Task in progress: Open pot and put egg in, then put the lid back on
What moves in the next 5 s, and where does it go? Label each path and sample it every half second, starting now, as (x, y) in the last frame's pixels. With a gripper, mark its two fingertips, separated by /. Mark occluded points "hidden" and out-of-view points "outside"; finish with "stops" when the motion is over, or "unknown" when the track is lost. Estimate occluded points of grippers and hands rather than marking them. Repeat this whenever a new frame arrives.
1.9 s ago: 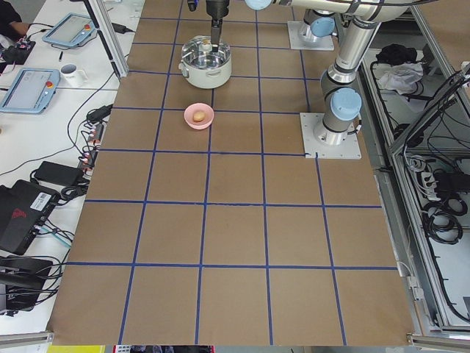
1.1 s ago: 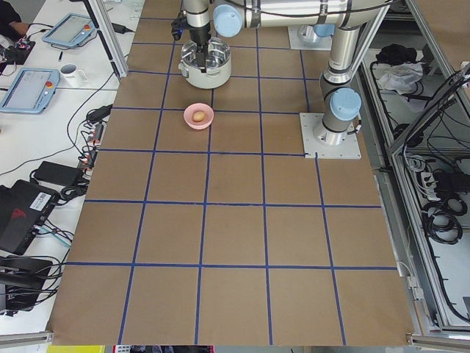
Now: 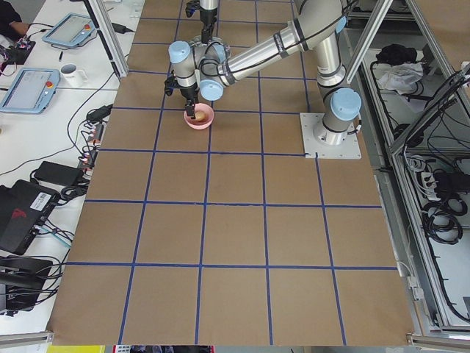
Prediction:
brown egg: (198, 116) (198, 116) (199, 116) (200, 117) (201, 118) (201, 116) (201, 109) (203, 85) (205, 71) (205, 65) (206, 61)
glass pot lid: (206, 51) (206, 51) (206, 51) (205, 37) (204, 10) hidden hidden hidden hidden hidden hidden
robot's left gripper: (194, 119)/(197, 105) (199, 122)/(201, 108) (199, 123)/(202, 109) (200, 124)/(202, 111) (200, 124)/(202, 113) (201, 122)/(202, 115) (201, 113)/(202, 106) (204, 87)/(204, 80) (201, 55)/(201, 48) (200, 61)/(201, 54) (203, 69)/(204, 63)
robot's right gripper: (207, 50)/(211, 40) (208, 50)/(210, 42) (208, 49)/(209, 43) (206, 40)/(207, 34) (204, 7)/(205, 1) outside outside stops

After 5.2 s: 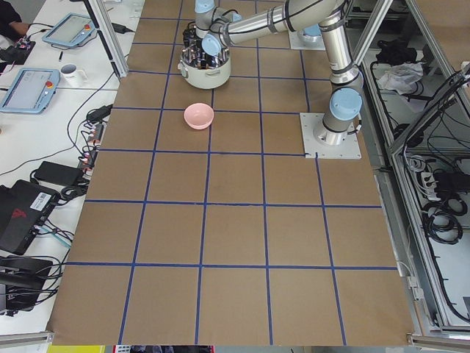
glass pot lid: hidden hidden hidden hidden hidden hidden hidden (203, 42) (204, 46) (205, 50) (206, 52)
robot's left gripper: (204, 70)/(204, 64) (204, 71)/(204, 60) (203, 70)/(204, 57) (209, 57)/(209, 44) (214, 52)/(214, 39) (212, 66)/(212, 52) (219, 57)/(219, 43) (220, 54)/(220, 40) stops
robot's right gripper: outside outside outside outside outside outside (204, 15)/(207, 10) (204, 38)/(208, 33) (207, 48)/(210, 42) stops

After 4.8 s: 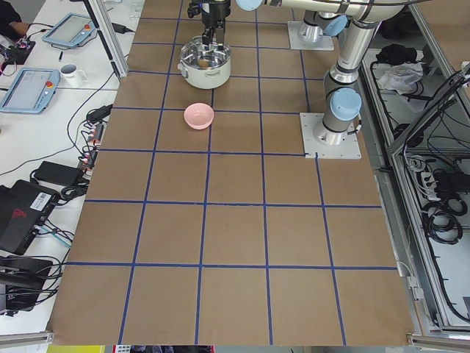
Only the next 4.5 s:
robot's right gripper: (208, 50)/(211, 44) (206, 47)/(209, 41) (206, 47)/(209, 41) (207, 48)/(210, 42) (206, 48)/(210, 40) (204, 24)/(208, 14) outside outside stops

